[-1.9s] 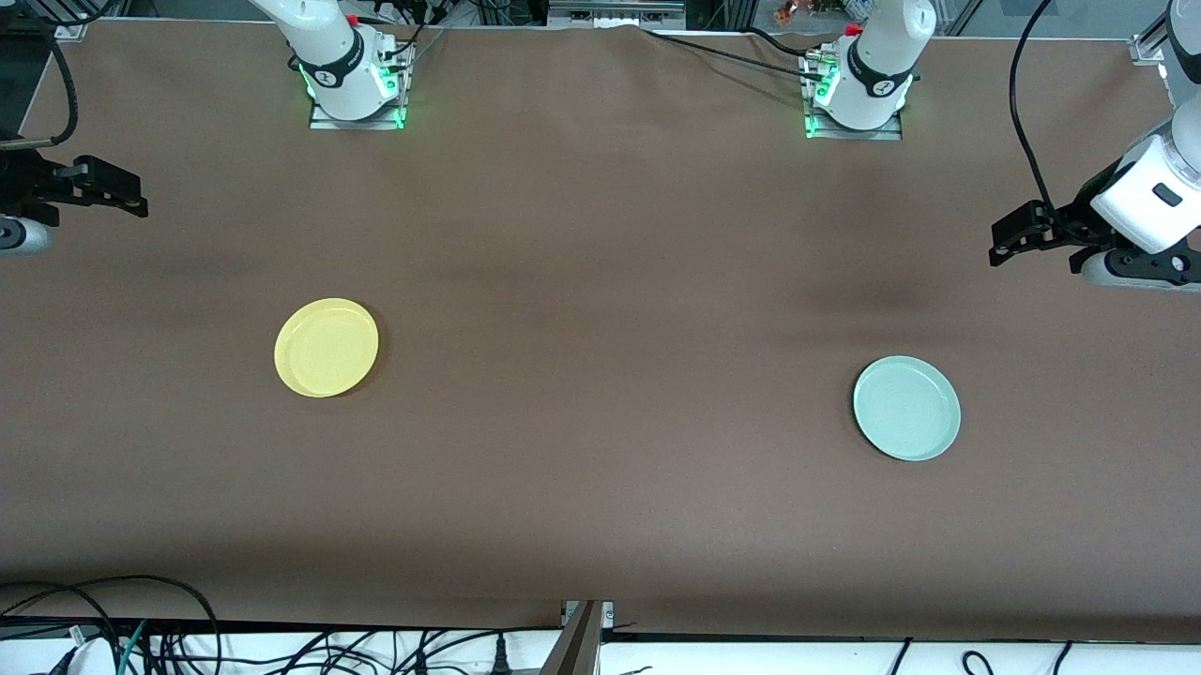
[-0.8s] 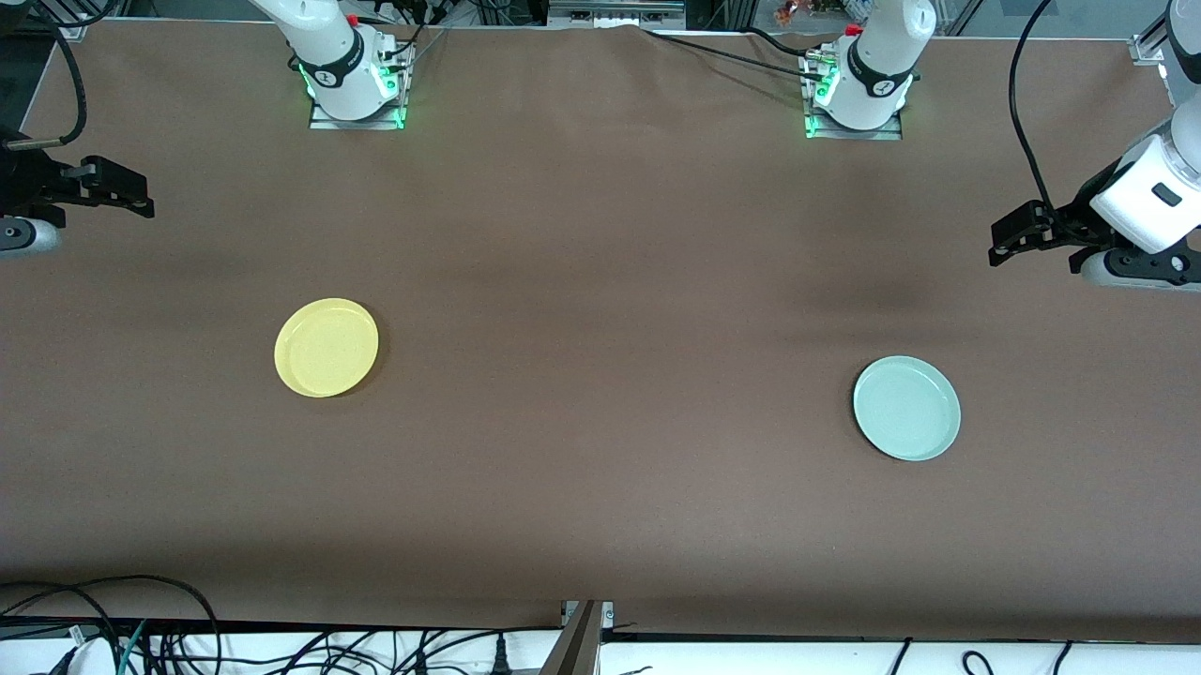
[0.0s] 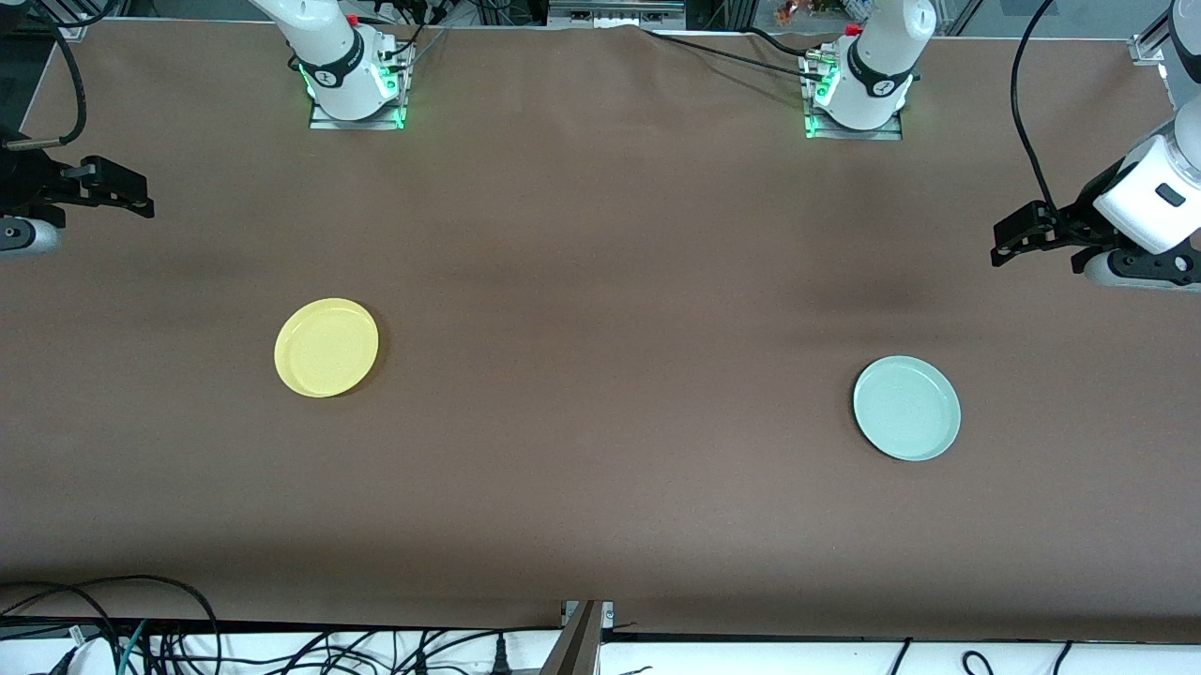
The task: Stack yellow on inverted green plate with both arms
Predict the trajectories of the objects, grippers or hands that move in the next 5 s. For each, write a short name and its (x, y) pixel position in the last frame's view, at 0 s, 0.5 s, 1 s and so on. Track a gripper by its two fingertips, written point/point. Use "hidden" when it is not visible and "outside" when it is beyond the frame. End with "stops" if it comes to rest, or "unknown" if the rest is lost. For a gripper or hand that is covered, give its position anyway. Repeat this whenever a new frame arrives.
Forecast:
robot's left gripper: (995, 259)/(1070, 265) (995, 259)/(1070, 265) (995, 259)/(1070, 265) (995, 259)/(1070, 265) (995, 259)/(1070, 265) (995, 259)/(1070, 265) (996, 259)/(1070, 265) (990, 270)/(1063, 275) (992, 293)/(1059, 295) (980, 323)/(1044, 324) (948, 354)/(1004, 353)

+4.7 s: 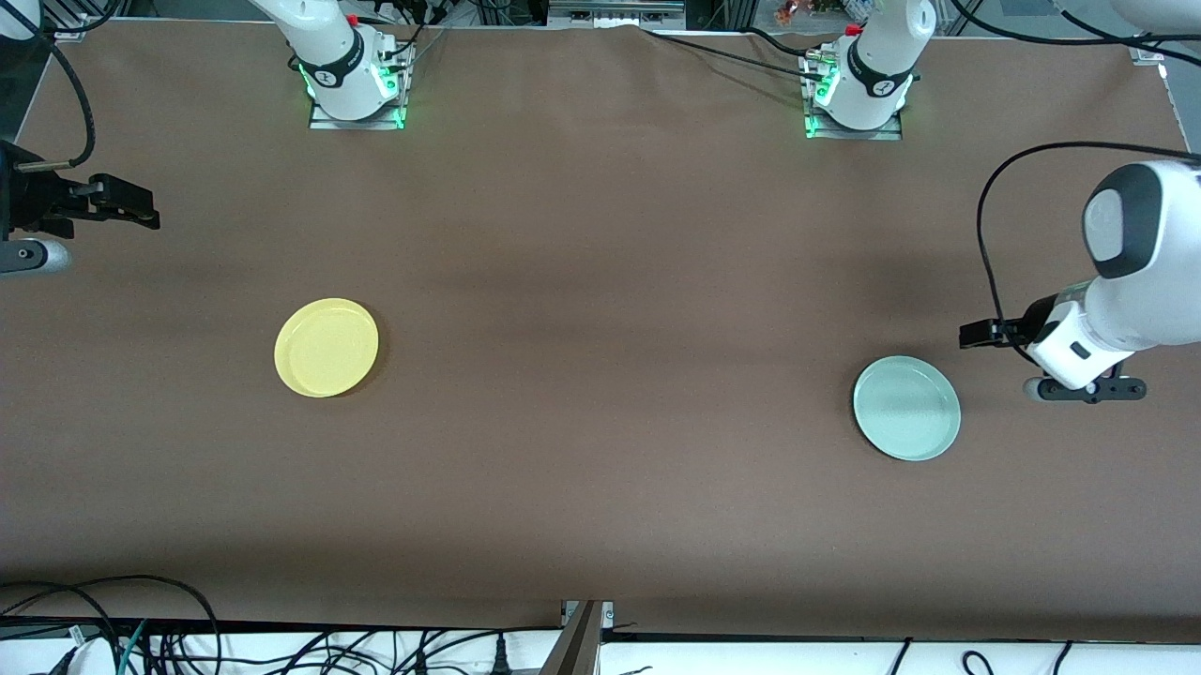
pale green plate: (906, 409) (906, 409) (906, 409) (906, 409) (906, 409) (912, 400) (917, 413) (896, 413) (845, 385) (769, 342) (723, 325)
robot's left gripper: (962, 342)/(1022, 342) (947, 362)/(1000, 360) (940, 393)/(990, 389) (939, 403)/(988, 399) (939, 399)/(968, 399) (954, 402)/(957, 402) (969, 417)/(971, 417) (956, 427)/(958, 427) (890, 391)/(892, 391) (784, 328)/(785, 328) (732, 313)/(732, 313)
robot's right gripper: (74, 230)/(153, 221) (75, 231)/(154, 223) (83, 237)/(160, 229) (87, 243)/(162, 235) (77, 247)/(151, 242) (94, 267)/(164, 262) (133, 293)/(196, 288) (166, 318)/(223, 316) (206, 323)/(258, 322) (225, 323)/(273, 324) (248, 327)/(290, 328)

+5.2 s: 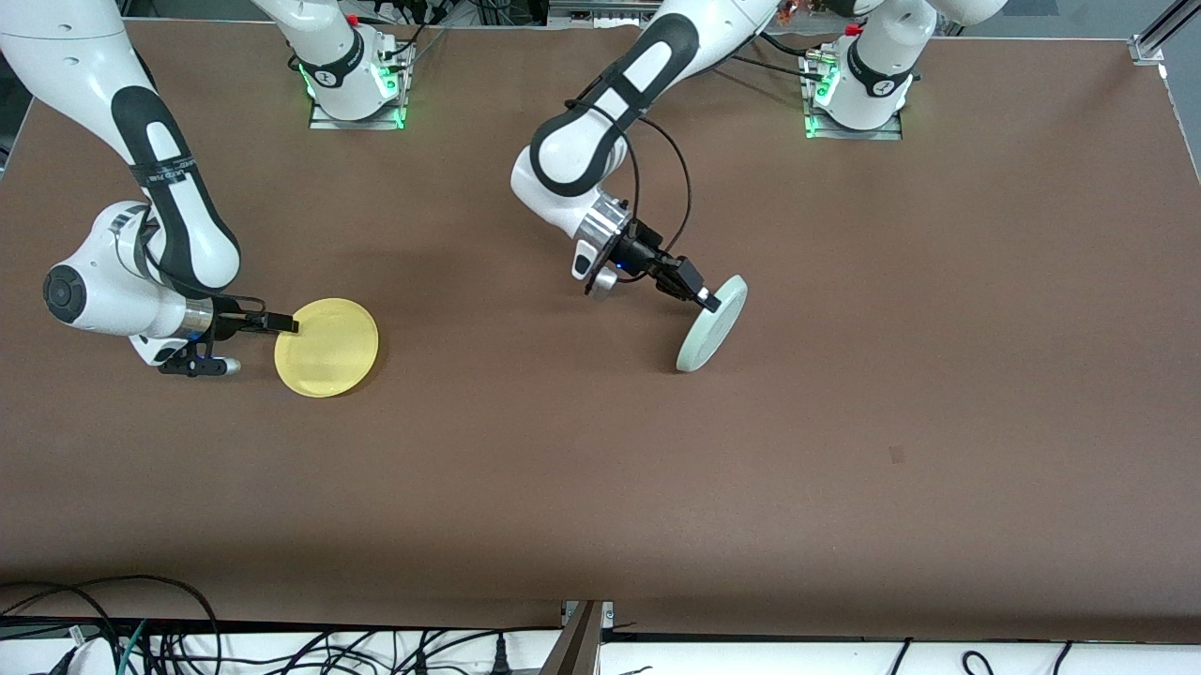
yellow plate: (327, 347) (324, 346) (326, 337) (325, 329) (318, 331) (315, 331) (324, 330) (330, 328) (335, 328) (350, 328) (395, 327)
pale green plate: (711, 323) (697, 324) (686, 319) (662, 312) (629, 308) (604, 310) (603, 328) (615, 345) (608, 337) stops
robot's left gripper: (717, 307)/(718, 307) (701, 309)/(701, 309) (679, 300)/(684, 292) (659, 292)/(676, 277) (614, 282)/(645, 272) (561, 303)/(604, 299) (541, 322)/(587, 325) (572, 337)/(621, 343) (548, 304)/(599, 311) (537, 291)/(588, 302) (628, 330)/(687, 333)
robot's right gripper: (252, 327)/(294, 328) (266, 328)/(294, 327) (283, 327)/(284, 327) (280, 330)/(281, 330) (257, 335)/(258, 335) (263, 335)/(264, 335) (274, 334)/(275, 334) (276, 333)/(277, 332) (283, 332)/(284, 332) (286, 331)/(287, 331) (332, 328)/(333, 328)

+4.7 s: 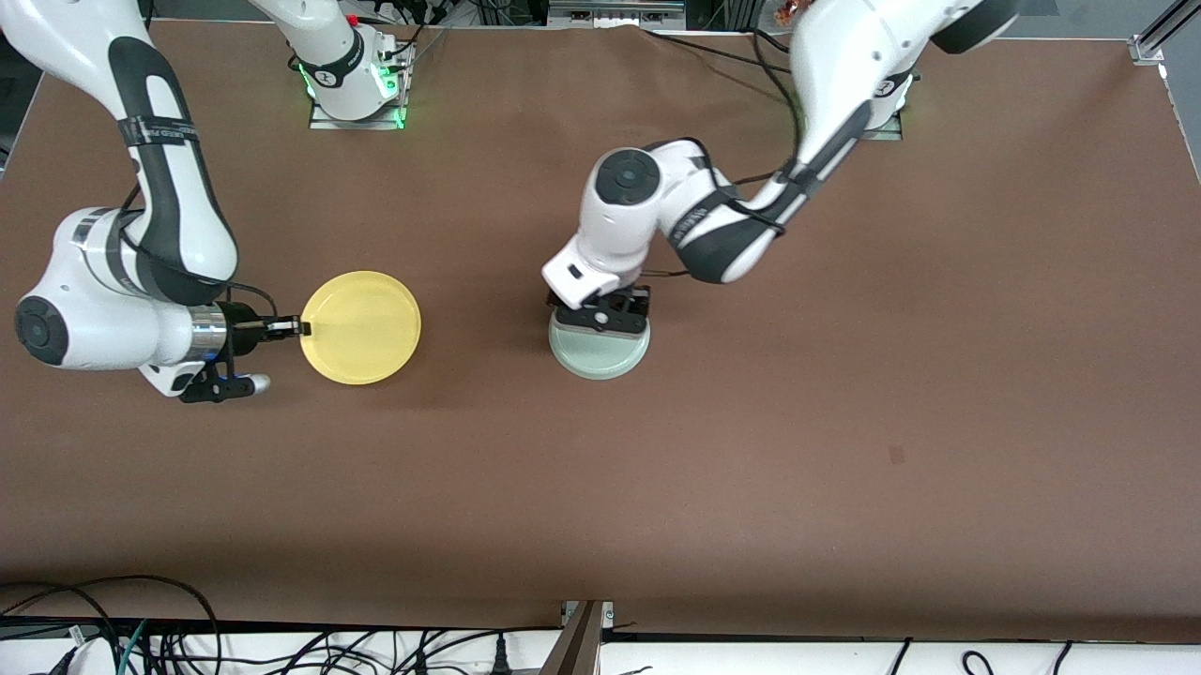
yellow plate: (360, 328) (427, 326) (512, 313) (572, 300) (590, 302) (598, 306) (600, 309) (599, 312) stops
robot's left gripper: (568, 313)/(622, 321) (698, 338)/(761, 342) (872, 290)/(943, 292) (925, 268)/(999, 272) (956, 268)/(1030, 277) (997, 249)/(1076, 249) (992, 250)/(1064, 245) (993, 248)/(1066, 244) (1008, 250)/(1083, 246) stops
robot's right gripper: (306, 330)/(307, 330) (371, 331)/(372, 331) (465, 321)/(466, 321) (524, 301)/(525, 301) (540, 302)/(541, 302) (547, 308)/(548, 308) (551, 310)/(552, 310) (549, 312)/(550, 312) (549, 316)/(551, 316) (550, 319)/(553, 319) (511, 329)/(546, 326)

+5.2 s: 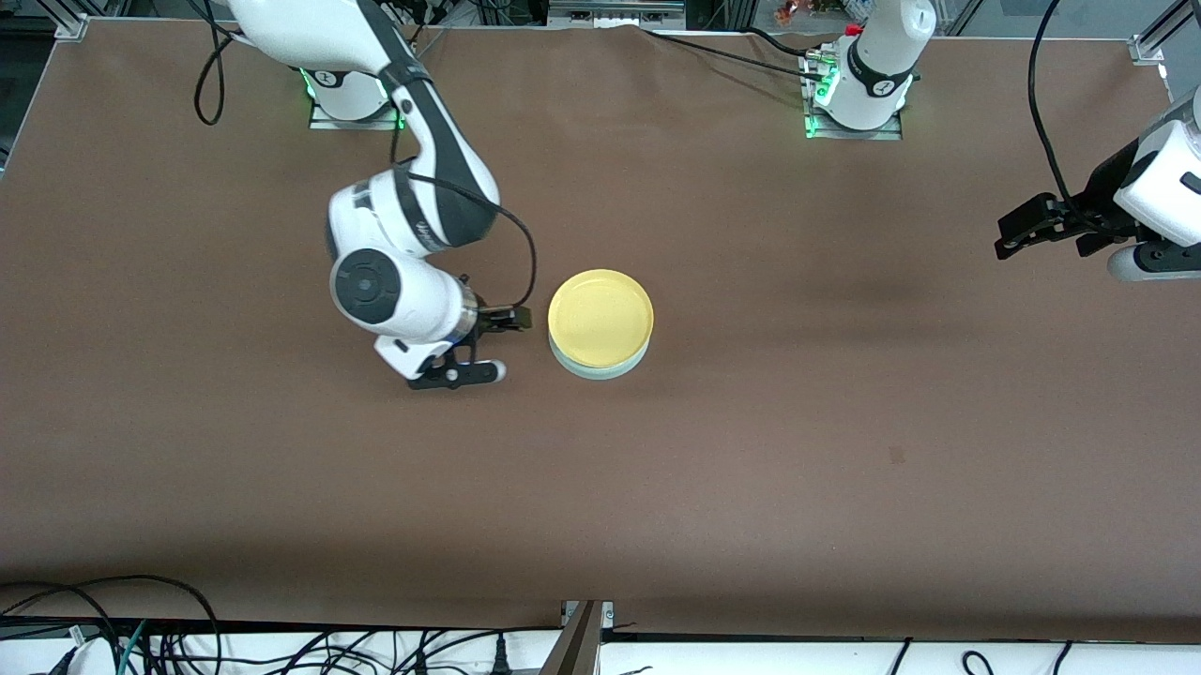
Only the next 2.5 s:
robot's right gripper: (466, 332)/(518, 326) (316, 327)/(379, 319) (203, 305)/(269, 293) (145, 247)/(216, 237) (60, 177)/(137, 171) (77, 178)/(157, 174)

